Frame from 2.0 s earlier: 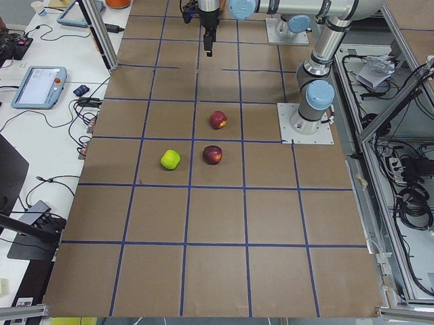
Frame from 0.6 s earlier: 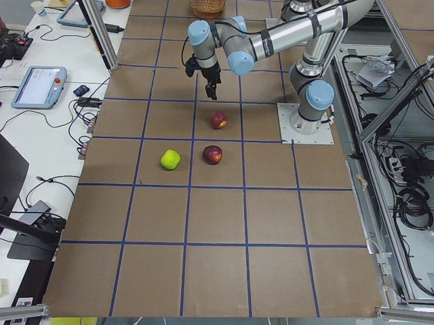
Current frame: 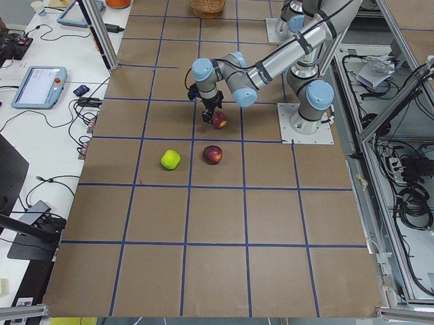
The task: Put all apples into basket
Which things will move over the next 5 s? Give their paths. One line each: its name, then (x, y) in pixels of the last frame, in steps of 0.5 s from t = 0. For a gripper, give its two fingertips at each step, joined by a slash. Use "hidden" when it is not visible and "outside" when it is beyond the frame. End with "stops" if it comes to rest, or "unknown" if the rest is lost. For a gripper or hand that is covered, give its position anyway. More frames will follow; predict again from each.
red apple: (218, 120) (218, 120) (218, 120) (212, 100) (207, 80) (200, 62) (194, 64) stops
robot's left gripper: (212, 122)/(220, 108) (210, 125)/(220, 111) (212, 125)/(221, 113) (210, 117)/(216, 105) (203, 84)/(205, 72) (199, 67)/(199, 56) (194, 69)/(194, 56) (190, 77)/(191, 63) (197, 115)/(201, 100) (211, 149)/(215, 132) (215, 159)/(219, 142)
robot's right gripper: outside outside outside outside outside outside outside outside outside outside (197, 10)/(200, 3)

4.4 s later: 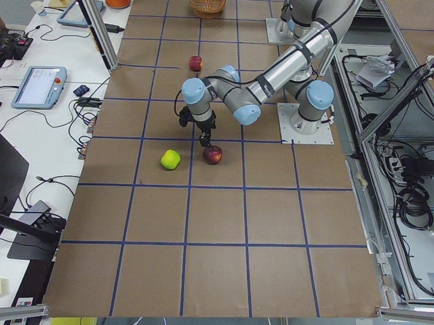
red apple: (195, 64) (195, 64) (195, 64) (193, 58) (191, 51) (188, 43) (193, 17) (196, 1) hidden hidden hidden
dark red apple: (212, 154) (213, 155) (213, 155) (211, 143) (208, 125) (205, 107) (201, 81) (197, 65) (192, 64) stops
robot's left gripper: (210, 146)/(214, 129) (215, 158)/(219, 141) (214, 162)/(218, 146) (212, 161)/(216, 146) (210, 146)/(214, 132) (206, 118)/(209, 104) (200, 83)/(201, 70) (201, 70)/(201, 58) (194, 66)/(194, 53) (189, 69)/(189, 54) (181, 99)/(185, 84)
robot's right gripper: outside (198, 6)/outside (191, 47)/(195, 39) (193, 66)/(196, 57) (194, 70)/(197, 61) (188, 54)/(191, 47) (189, 19)/(192, 12) outside outside stops

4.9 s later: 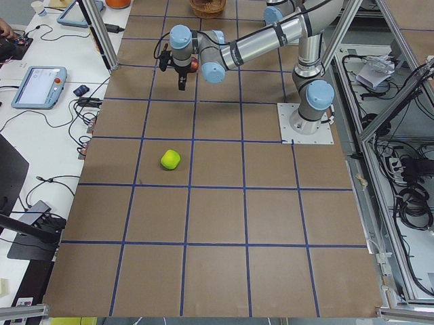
dark red apple: (191, 64) (191, 64) (191, 64) (191, 64) (191, 64) (191, 64) (189, 58) (187, 52) (185, 45) hidden hidden
green apple: (170, 160) (170, 160) (170, 160) (170, 160) (171, 159) (171, 158) (172, 150) (173, 141) (174, 131) (182, 102) (190, 73)
robot's left gripper: (183, 90)/(185, 74) (176, 126)/(183, 112) (169, 154)/(178, 139) (169, 169)/(177, 153) (168, 169)/(176, 152) (169, 164)/(176, 147) (170, 164)/(176, 147) (170, 163)/(176, 147) (173, 141)/(177, 125) (178, 92)/(180, 77) (190, 63)/(191, 51)
robot's right gripper: outside outside outside (193, 13)/(195, 6) (188, 41)/(192, 33) (188, 59)/(193, 50) (188, 67)/(192, 58) (189, 69)/(192, 61) (184, 52)/(187, 45) (186, 22)/(187, 15) (200, 1)/outside

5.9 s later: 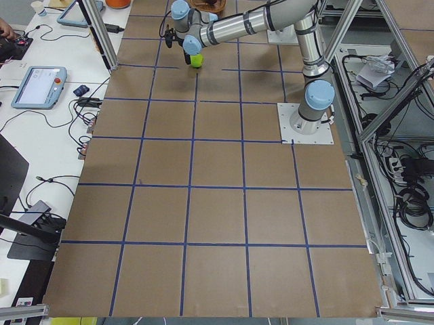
robot's left gripper: (189, 64)/(188, 51) (184, 62)/(184, 48) (199, 53)/(203, 39) (212, 52)/(211, 38) stops
robot's right gripper: outside outside (199, 9)/(198, 2) (191, 35)/(193, 28) (193, 52)/(197, 44) (194, 62)/(199, 53) (194, 66)/(198, 57) (190, 50)/(194, 41) (196, 19)/(197, 12) (207, 1)/outside outside

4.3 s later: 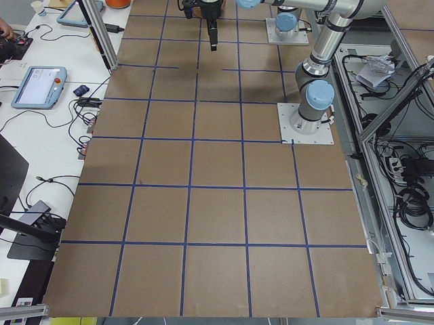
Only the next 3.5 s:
robot's right gripper: (203, 6)/outside (209, 1)/outside outside outside outside outside stops

